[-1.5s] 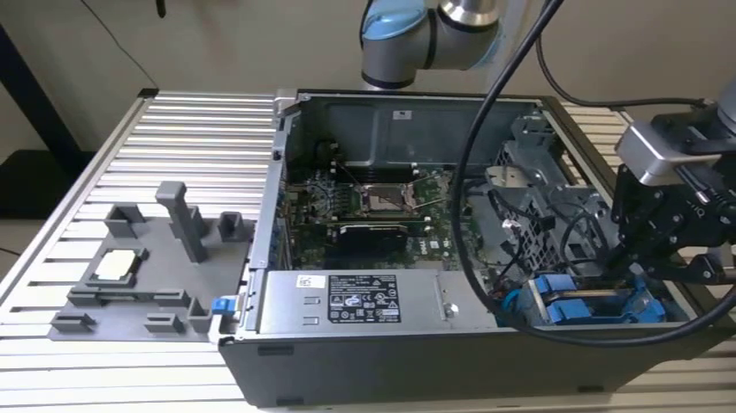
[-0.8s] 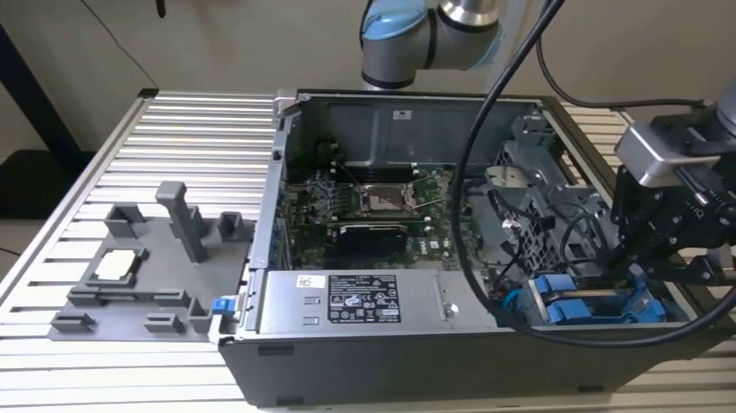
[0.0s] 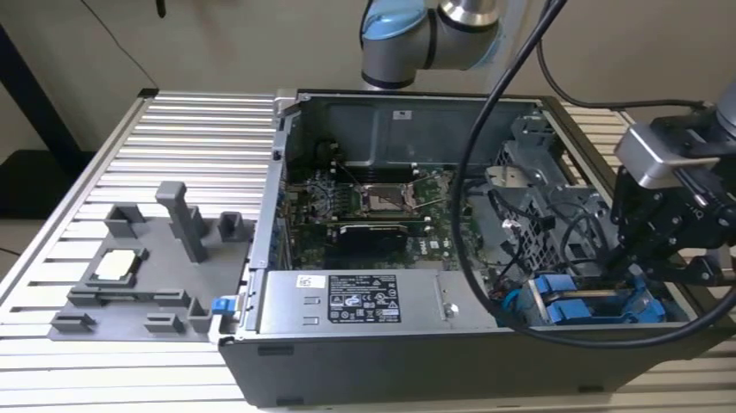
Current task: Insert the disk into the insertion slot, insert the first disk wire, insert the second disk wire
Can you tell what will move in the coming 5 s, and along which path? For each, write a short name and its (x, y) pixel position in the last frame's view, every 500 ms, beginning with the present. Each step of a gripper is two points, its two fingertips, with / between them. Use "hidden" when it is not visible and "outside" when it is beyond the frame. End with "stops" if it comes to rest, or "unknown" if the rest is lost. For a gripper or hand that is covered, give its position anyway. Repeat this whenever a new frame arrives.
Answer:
gripper: (611, 265)/(616, 273) (612, 265)/(617, 273) (610, 268)/(615, 276) (609, 269)/(614, 277) (608, 269)/(613, 277) (608, 264)/(617, 278) (617, 255)/(626, 270) (627, 244)/(637, 259) (638, 232)/(649, 247) (640, 229)/(651, 244) (638, 226)/(649, 240)

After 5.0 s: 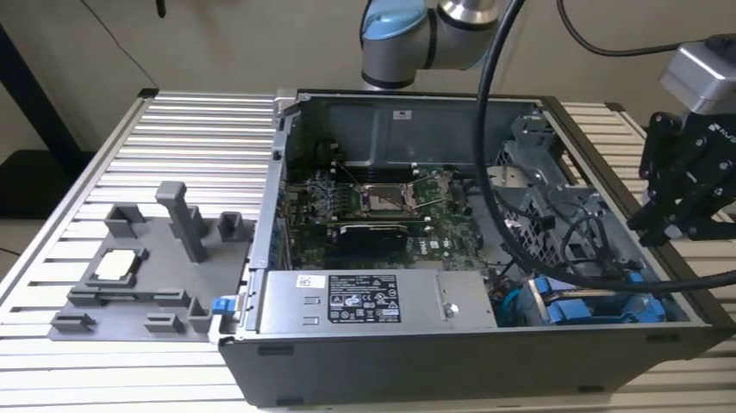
gripper: (638, 226)/(649, 240) (630, 215)/(640, 229) (622, 205)/(631, 218) (613, 201)/(622, 214) (593, 201)/(602, 214) (572, 201)/(580, 214) (550, 201)/(558, 214) (537, 203)/(544, 216) (538, 206)/(546, 219) (542, 208)/(550, 220) (543, 209)/(552, 221)

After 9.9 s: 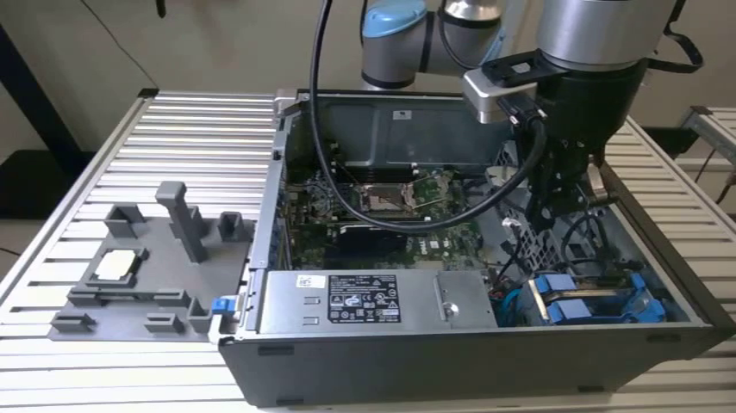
black disk wire with white tag: (514, 212) (515, 213) (518, 214) (523, 216) (523, 216) (527, 217) (531, 218) (537, 221) (543, 223) (549, 225) (552, 226)
gripper: (537, 219)/(540, 224) (537, 219)/(540, 223) (542, 224)/(545, 229) (547, 230)/(550, 234) (547, 230)/(550, 234) (549, 231)/(552, 235) (557, 235)/(560, 240) (564, 241)/(568, 245) (572, 246)/(576, 251) (580, 253)/(584, 258) (588, 261)/(592, 266)

